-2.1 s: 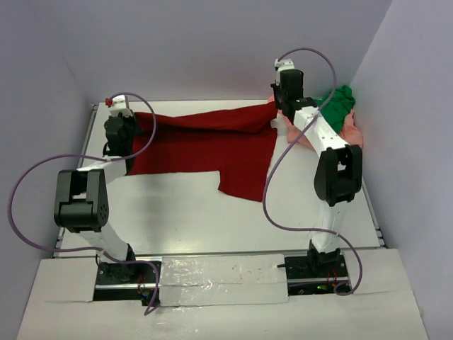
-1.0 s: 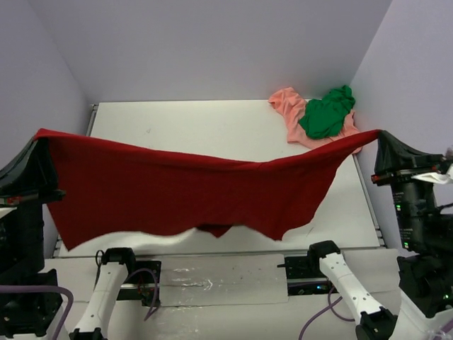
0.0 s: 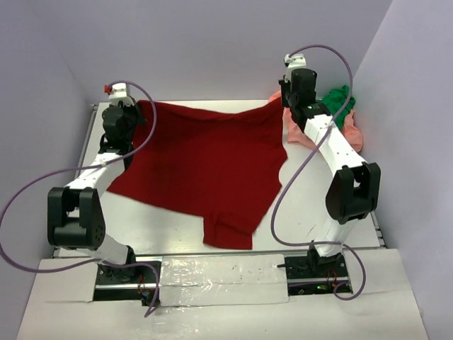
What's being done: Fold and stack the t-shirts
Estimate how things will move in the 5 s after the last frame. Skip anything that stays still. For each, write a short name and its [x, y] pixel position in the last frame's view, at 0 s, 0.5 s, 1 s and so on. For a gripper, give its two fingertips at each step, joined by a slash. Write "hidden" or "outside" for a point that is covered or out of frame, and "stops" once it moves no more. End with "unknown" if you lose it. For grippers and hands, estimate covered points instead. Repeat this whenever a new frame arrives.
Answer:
red t-shirt: [204, 164] [207, 164] [205, 172] [203, 180] [185, 188] [191, 173] [198, 163] [194, 153] [188, 147] stops
robot's left gripper: [138, 104]/[138, 104] [138, 115]/[138, 115] [89, 82]/[89, 82] outside outside [125, 104]/[125, 104] [131, 112]/[131, 112] [122, 117]/[122, 117] [96, 99]/[96, 99] [95, 89]/[95, 89] [99, 95]/[99, 95]
robot's right gripper: [287, 93]/[287, 93] [282, 96]/[282, 96] [304, 79]/[304, 79] [437, 83]/[437, 83] [375, 23]/[375, 23] [260, 78]/[260, 78] [259, 79]/[259, 79] [280, 86]/[280, 86] [281, 82]/[281, 82] [280, 68]/[280, 68] [266, 71]/[266, 71]

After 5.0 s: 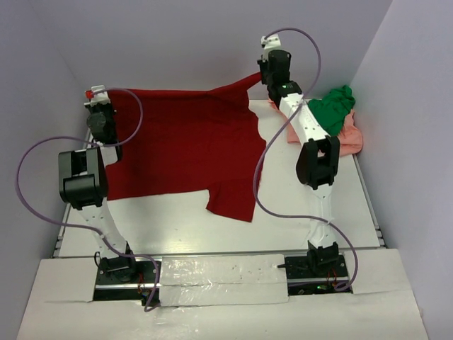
red t-shirt: [188, 147] [192, 154] [191, 154] [190, 156] stops
robot's left gripper: [98, 94]/[98, 94] [117, 105]/[117, 105] [110, 113]/[110, 113] [101, 118]/[101, 118] [100, 128]/[105, 127] [91, 128]/[114, 123] [98, 127]/[120, 123] [99, 117]/[114, 112] [108, 139]/[121, 134] [110, 150]/[119, 146] [114, 151]/[121, 148]
robot's right gripper: [267, 70]/[267, 70] [257, 88]/[257, 88] [259, 89]/[259, 89] [262, 94]/[262, 94] [259, 103]/[259, 103] [244, 121]/[261, 115] [235, 121]/[252, 114] [232, 128]/[248, 122] [237, 137]/[253, 130] stops

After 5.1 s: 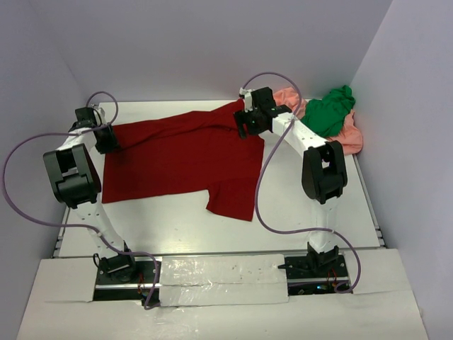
robot's left gripper: [114, 151]/[121, 148] [112, 149]/[118, 146] [118, 148]/[118, 148] [117, 149]/[117, 149] [111, 147]/[111, 147] [104, 154]/[104, 154] [92, 163]/[113, 155] [94, 148]/[116, 141] [95, 147]/[117, 140] [97, 148]/[119, 141] [100, 145]/[123, 138]
robot's right gripper: [240, 136]/[256, 130] [238, 136]/[254, 130] [238, 137]/[254, 130] [238, 141]/[253, 135] [238, 143]/[253, 137] [237, 143]/[252, 137] [236, 141]/[250, 134] [233, 130]/[248, 125] [232, 130]/[246, 127] [235, 139]/[243, 137] [228, 138]/[241, 133]

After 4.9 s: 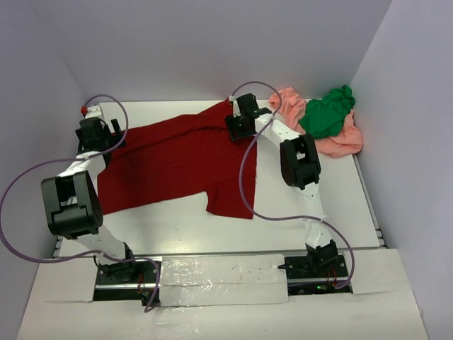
robot's left gripper: [97, 146]/[119, 139] [103, 142]/[126, 136] stops
robot's right gripper: [230, 140]/[243, 136] [224, 134]/[236, 128] [215, 132]/[225, 126] [209, 130]/[218, 127] [212, 136]/[221, 133] [216, 134]/[224, 131] [214, 125]/[222, 122] [213, 127]/[222, 125] [215, 134]/[223, 133] [213, 134]/[220, 133] [208, 133]/[215, 130]

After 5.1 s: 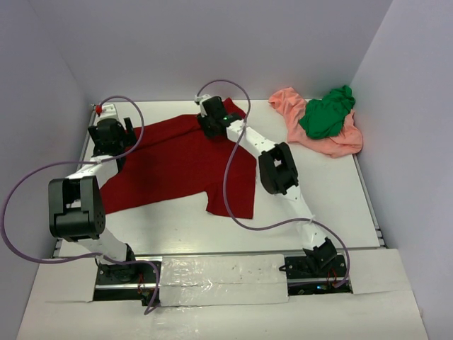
robot's right gripper: [205, 133]/[212, 129] [207, 131]/[214, 125] [216, 135]/[222, 128] [217, 132]/[221, 126] [215, 131]/[218, 127] [216, 133]/[218, 129] [217, 130]/[220, 126] [219, 129]/[219, 128] [219, 129]/[219, 129] [209, 132]/[209, 132] [201, 135]/[201, 135]

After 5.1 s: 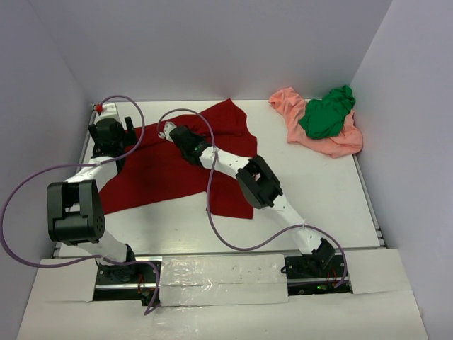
robot's right gripper: [200, 136]/[200, 136] [206, 137]/[206, 137] [216, 132]/[216, 132] [210, 120]/[210, 120] [205, 158]/[211, 144] [215, 135]/[227, 123] [228, 119]/[239, 113] [230, 134]/[239, 131] [233, 139]/[240, 137] [233, 137]/[241, 136] [234, 137]/[237, 137]

